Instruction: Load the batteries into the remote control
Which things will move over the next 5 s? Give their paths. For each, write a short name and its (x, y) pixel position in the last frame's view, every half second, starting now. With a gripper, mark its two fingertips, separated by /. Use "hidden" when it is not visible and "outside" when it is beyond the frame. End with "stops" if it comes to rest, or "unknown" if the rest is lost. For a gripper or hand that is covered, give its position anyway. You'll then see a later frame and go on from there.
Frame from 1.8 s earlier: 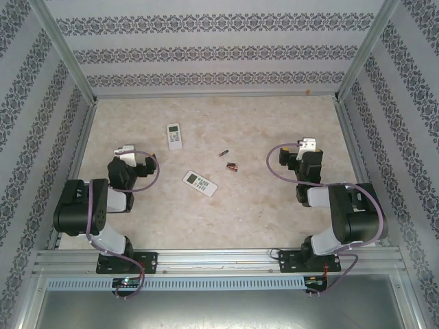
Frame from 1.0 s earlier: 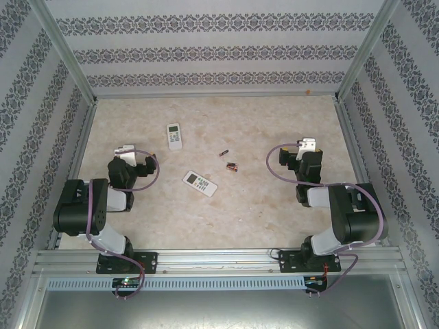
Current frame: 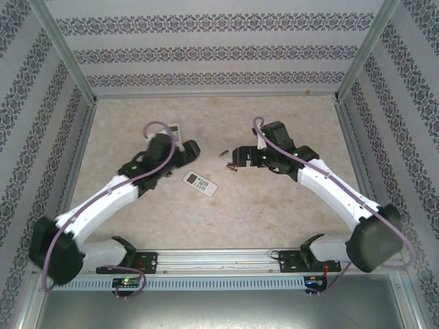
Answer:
white remote control: (200, 184) (200, 184) (200, 184) (199, 176) (217, 125) (234, 90) (240, 83) (241, 85) (239, 93) (235, 104) (232, 112)
robot's left gripper: (173, 157)/(194, 147) (185, 193)/(203, 178) (188, 189)/(203, 176) (190, 186)/(199, 178) (209, 121)/(216, 113) (231, 85)/(235, 79) (235, 78)/(237, 72) (237, 78)/(239, 72) (222, 92)/(232, 77) (232, 101)/(234, 98) (225, 97)/(227, 95)
robot's right gripper: (237, 156)/(259, 155) (244, 171)/(268, 170) (252, 174)/(276, 174) (250, 169)/(274, 170) (248, 120)/(262, 132) (244, 87)/(246, 107) (244, 78)/(242, 99) (240, 84)/(239, 95) (241, 104)/(246, 107) (234, 123)/(243, 121) (251, 100)/(260, 116)

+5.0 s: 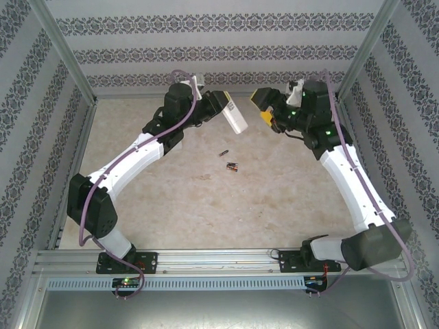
white remote control: (233, 113) (230, 103) (229, 97) (228, 98) (226, 98) (226, 100) (204, 86) (204, 90) (206, 91) stops
white battery cover: (239, 125) (239, 116) (238, 110) (238, 110) (238, 110) (238, 110) (218, 94) (217, 99) (219, 101) stops
robot's left gripper: (225, 98)/(228, 97) (223, 86)/(225, 84) (219, 82)/(220, 80) (216, 81)/(217, 79) (212, 86)/(213, 83) (211, 86)/(211, 84) (186, 76)/(187, 73) (188, 79)/(189, 76) (193, 81)/(193, 78) (197, 81)/(198, 78) (197, 80)/(198, 78)
robot's right gripper: (251, 98)/(260, 113) (240, 108)/(242, 123) (239, 107)/(240, 112) (240, 107)/(241, 110) (241, 109)/(241, 112) (241, 109)/(241, 112) (251, 112)/(251, 113) (260, 117)/(261, 122) (231, 97)/(230, 106) (227, 99)/(227, 106) (226, 99)/(226, 107)

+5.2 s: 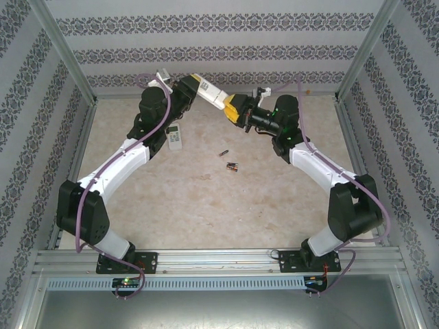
white remote control: (210, 92) (211, 99) (212, 107) (218, 114) (227, 117) (232, 119) (223, 144) (216, 168) (213, 188) stops
white battery cover: (222, 101) (241, 118) (261, 136) (271, 153) (272, 157) (272, 157) hidden hidden (272, 157) stops
robot's left gripper: (197, 81)/(198, 78) (203, 92)/(205, 90) (200, 97)/(201, 95) (210, 102)/(211, 100) (216, 106)/(218, 104) (228, 108)/(230, 106) (208, 112)/(218, 106) (155, 129)/(171, 120) (161, 131)/(179, 125) (165, 132)/(182, 126) (166, 135)/(182, 130)
robot's right gripper: (224, 101)/(224, 108) (233, 119)/(233, 121) (256, 138)/(257, 139) (266, 152)/(267, 154) (256, 127)/(273, 128) (224, 134)/(239, 122) (224, 138)/(231, 129) (217, 199)/(216, 187) (220, 200)/(218, 183) (208, 161)/(216, 149) (222, 143)/(232, 148)

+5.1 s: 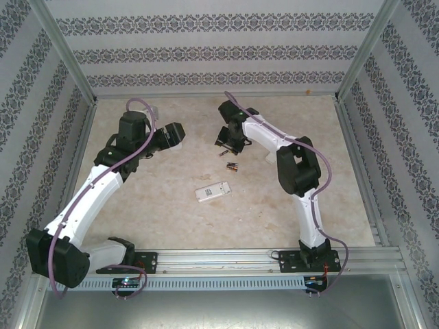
black and copper battery: (224, 153) (224, 153) (223, 155) (223, 163) (223, 183) (225, 189) stops
robot's left gripper: (165, 135)/(182, 130) (164, 137)/(181, 131) (165, 141)/(181, 136) (171, 148)/(188, 144) (174, 152)/(190, 147) (174, 152)/(191, 146) (181, 175)/(197, 169) (188, 191)/(200, 186) (194, 197)/(203, 193) stops
robot's right gripper: (221, 146)/(230, 151) (221, 150)/(228, 155) (222, 153)/(224, 154) (221, 164)/(223, 164) (222, 187)/(224, 186) (223, 189)/(228, 188) (224, 190)/(227, 189) (225, 188)/(229, 187) (224, 189)/(229, 189) (224, 193)/(228, 193) (224, 192)/(227, 192)

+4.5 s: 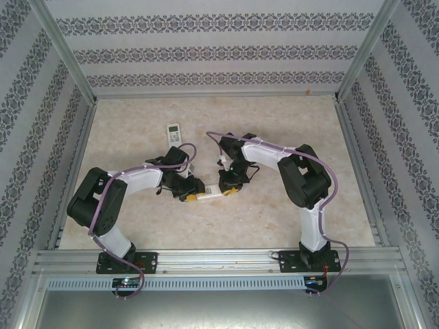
black and copper battery: hidden hidden hidden hidden hidden hidden hidden hidden hidden (232, 171) (231, 181)
robot's left gripper: (196, 197)/(204, 194) (196, 198)/(203, 195) (196, 198)/(203, 195) (196, 198)/(203, 195) (196, 198)/(203, 195) (196, 198)/(203, 195) (196, 198)/(203, 195) (196, 198)/(204, 195) (186, 177)/(202, 174) (185, 168)/(202, 167) (184, 171)/(201, 169)
robot's right gripper: (224, 193)/(228, 193) (224, 192)/(227, 192) (224, 190)/(226, 190) (222, 191)/(226, 191) (221, 188)/(227, 187) (224, 184)/(229, 183) (223, 188)/(226, 188) (222, 184)/(229, 183) (240, 148)/(248, 152) (228, 161)/(237, 158) (232, 165)/(239, 162)

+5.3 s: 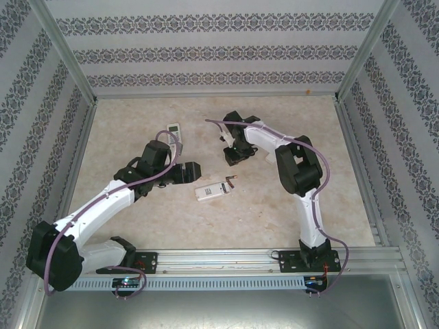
black and copper battery: (235, 163) (234, 163) (230, 174) (228, 176) (228, 178) (225, 180) (228, 184) (228, 187) (227, 189) stops
robot's left gripper: (183, 172)/(200, 171) (182, 172)/(199, 170) (183, 172)/(200, 170) (184, 172)/(200, 170) (184, 172)/(201, 170) (184, 172)/(201, 169) (184, 172)/(201, 169) (185, 172)/(201, 170) (185, 172)/(201, 170) (184, 173)/(201, 170) (188, 181)/(203, 178)
robot's right gripper: (232, 163)/(237, 161) (234, 160)/(241, 160) (229, 175)/(236, 171) (232, 174)/(238, 169) (228, 178)/(235, 174) (226, 182)/(232, 180) (231, 187)/(235, 185) (232, 187)/(233, 187) (226, 191)/(228, 191) (224, 189)/(228, 188) (224, 187)/(228, 186)

